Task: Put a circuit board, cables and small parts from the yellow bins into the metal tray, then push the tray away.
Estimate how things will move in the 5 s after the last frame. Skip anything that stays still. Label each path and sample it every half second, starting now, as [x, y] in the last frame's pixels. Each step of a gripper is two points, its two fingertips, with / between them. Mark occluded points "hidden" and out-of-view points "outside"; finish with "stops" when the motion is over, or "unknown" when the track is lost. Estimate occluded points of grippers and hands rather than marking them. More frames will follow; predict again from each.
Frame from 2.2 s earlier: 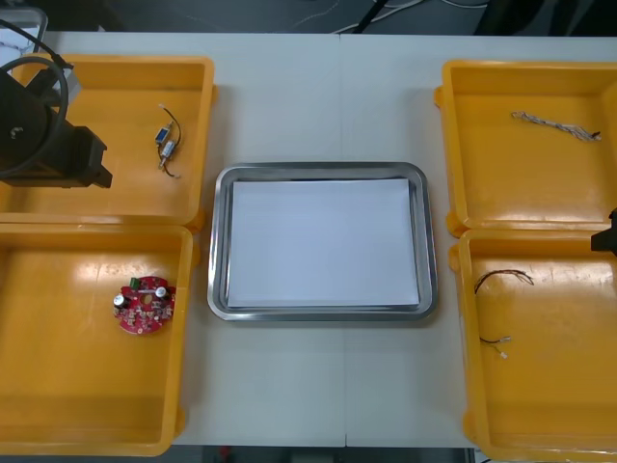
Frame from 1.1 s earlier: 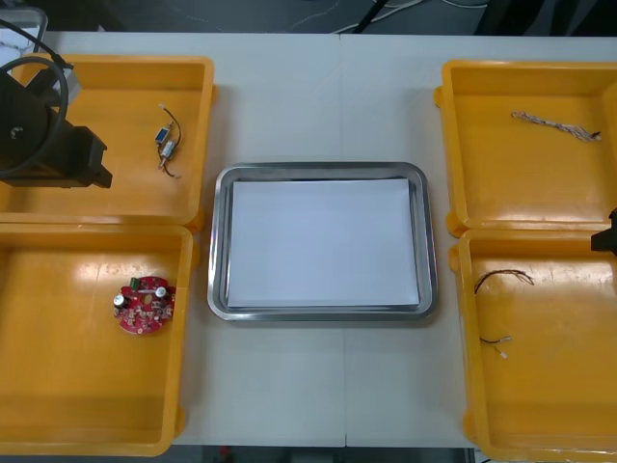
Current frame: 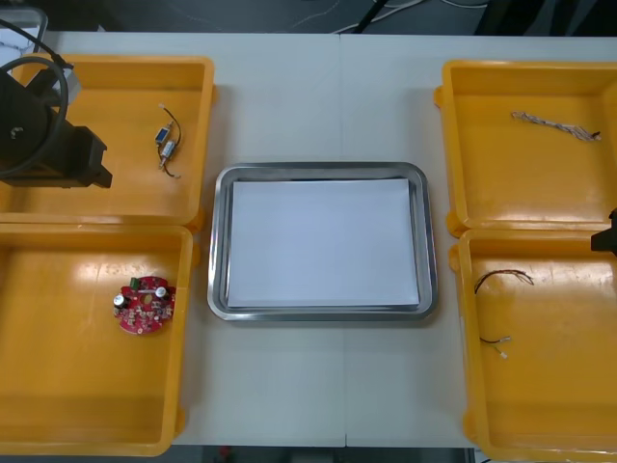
robot's left gripper: [108, 183]/[73, 183] [108, 183]/[73, 183] [108, 183]/[73, 183] [108, 183]/[73, 183] [109, 196]/[74, 196] [115, 202]/[82, 203] [94, 239]/[58, 237] [71, 282]/[33, 280] [91, 285]/[54, 284] [112, 284]/[78, 284] [125, 281]/[92, 280]
robot's right gripper: [594, 246]/outside [594, 246]/outside [594, 246]/outside [594, 246]/outside [594, 246]/outside [564, 262]/[601, 265] [532, 295]/[561, 282] [530, 309]/[549, 285] [530, 315]/[551, 293] [524, 325]/[558, 324] [510, 318]/[542, 338]

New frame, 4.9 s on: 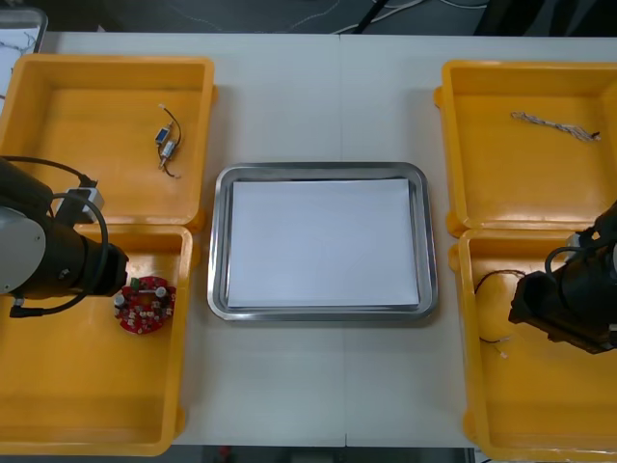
red round circuit board: [145, 305] [145, 305] [145, 305] [145, 305] [145, 305] [145, 305] [145, 305] [145, 305] [145, 307] [142, 307] [123, 322]
red, black and yellow cable: [495, 312] [495, 312] [495, 312] [494, 312] [494, 312] [494, 312] [501, 309] [507, 309] [526, 309] [546, 312] [559, 324]
robot's left gripper: [123, 279]/[89, 279] [126, 276]/[93, 276] [127, 276]/[95, 276] [126, 286]/[93, 288] [134, 291]/[102, 292] [136, 297]/[104, 297] [132, 301]/[102, 301] [128, 304]/[105, 304] [124, 310]/[116, 309] [122, 310]/[113, 310] [94, 316]/[86, 315]
robot's right gripper: [512, 320]/[546, 337] [508, 317]/[533, 345] [497, 324]/[520, 354] [495, 339]/[517, 368] [490, 331]/[510, 359] [496, 341]/[497, 342] [502, 339]/[502, 340] [529, 332]/[530, 333] [567, 324]/[568, 325] [596, 320]/[597, 321] [615, 337]/outside

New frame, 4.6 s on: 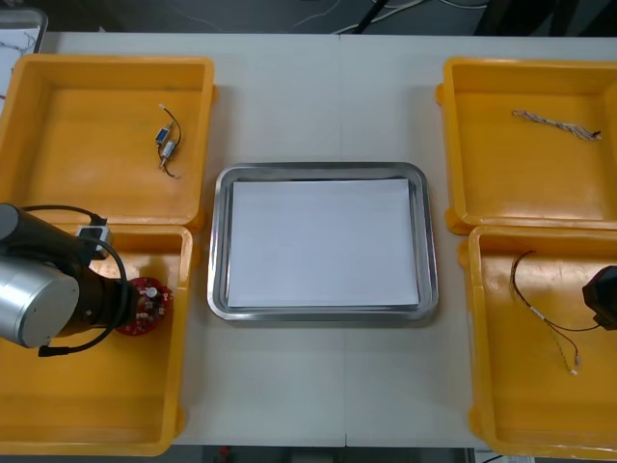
red round circuit board: [141, 307] [119, 326] [99, 338] [83, 338] [74, 341] [76, 343] [80, 341] stops
red, black and yellow cable: [550, 313] [561, 327] [568, 337] stops
robot's left gripper: [118, 308]/[109, 308] [92, 322]/[83, 320] [67, 344]/[58, 344] [53, 342]/[44, 342] [50, 344]/[40, 345] [53, 347]/[37, 347] [63, 340]/[37, 341] [61, 337]/[35, 338] [69, 319]/[43, 319] [78, 309]/[53, 310] [84, 315]/[61, 316]
robot's right gripper: [600, 322]/[601, 323] outside [610, 342]/outside [589, 327]/outside [584, 310]/outside [562, 321]/[590, 310] [547, 323]/[575, 309] [548, 338]/[577, 326] [542, 345]/[570, 332] [543, 346]/[570, 333] [548, 343]/[557, 339]

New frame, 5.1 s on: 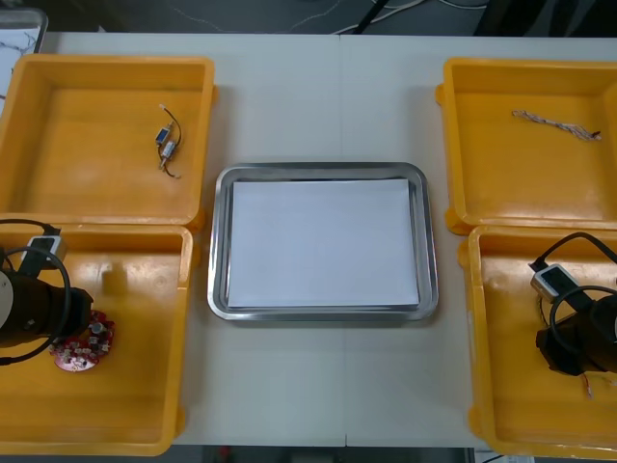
red round circuit board: [82, 340] [82, 340] [82, 340] [72, 321] [63, 302] [131, 256] [194, 230] [222, 244] [250, 259] [256, 262] [256, 263]
red, black and yellow cable: [569, 340] [564, 336] [565, 321] [568, 284] [572, 247] [540, 225] [517, 215] [522, 216] stops
robot's left gripper: [85, 316]/[61, 317] [82, 316]/[63, 317] [73, 316]/[70, 316] [71, 320]/[67, 320] [48, 289]/[44, 289] [104, 204]/[100, 204] [198, 209]/[195, 209] [233, 230]/[230, 230] [243, 235]/[240, 234] [249, 233]/[246, 233] [248, 239]/[245, 239]
robot's right gripper: [552, 341]/[553, 341] [546, 336]/[547, 335] [559, 324]/[560, 324] [577, 312]/[578, 312] [577, 253]/[578, 253] [528, 226]/[529, 225] [511, 222]/[511, 221] [517, 221]/[518, 220] [525, 222]/[526, 221] [521, 225]/[522, 224] [519, 226]/[519, 225]

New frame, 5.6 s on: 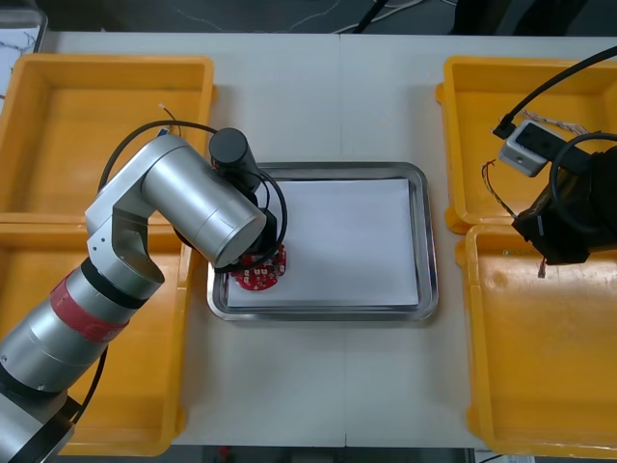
red, black and yellow cable: [519, 220] [517, 221] [516, 222] [516, 222] [515, 222] [513, 224] [496, 224] [438, 236] [401, 251] [379, 267] [369, 274]
robot's left gripper: [247, 241]/[244, 241] [247, 241]/[244, 241] [256, 241]/[235, 241] [248, 235]/[226, 236] [220, 198]/[192, 204] [146, 164]/[116, 168] [128, 161]/[101, 167] [130, 143]/[102, 147] [144, 117]/[118, 122] [148, 107]/[123, 112] [163, 105]/[138, 110]
robot's right gripper: [516, 227]/[517, 227] [515, 229]/[515, 228] [514, 229]/[515, 228] [514, 229]/[514, 228] [513, 230]/[514, 229] [511, 231]/[512, 230] [492, 231]/[492, 231] [441, 247]/[442, 246] [387, 256]/[387, 255] [373, 269]/[373, 268] [376, 278]/[376, 277]

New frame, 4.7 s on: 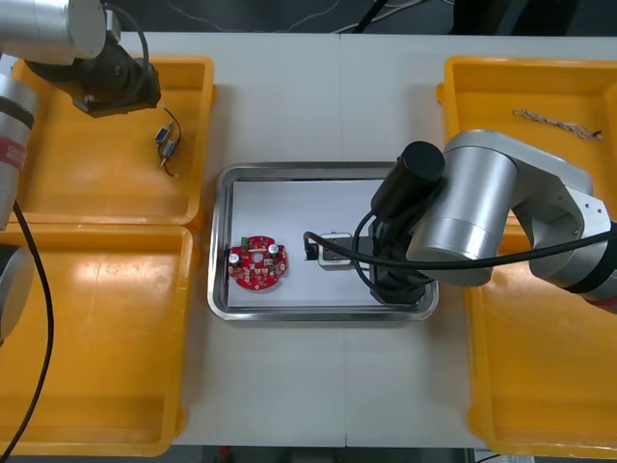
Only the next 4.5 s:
robot's left gripper: [152, 104]/[127, 109] [165, 110]/[141, 114] [167, 106]/[144, 110] [167, 121]/[145, 126] [174, 132]/[152, 134] [175, 136]/[157, 137] [171, 136]/[162, 137] [167, 141]/[158, 142] [148, 153]/[138, 154] [141, 145]/[130, 146]
robot's right gripper: [377, 272]/[377, 272] [372, 282]/[372, 281] [368, 291]/[367, 271] [366, 290]/[364, 259] [386, 262]/[387, 230] [409, 203]/[422, 174] [440, 181]/[465, 162] [515, 173]/[548, 165] [573, 168]/[610, 166] [588, 172]/outside

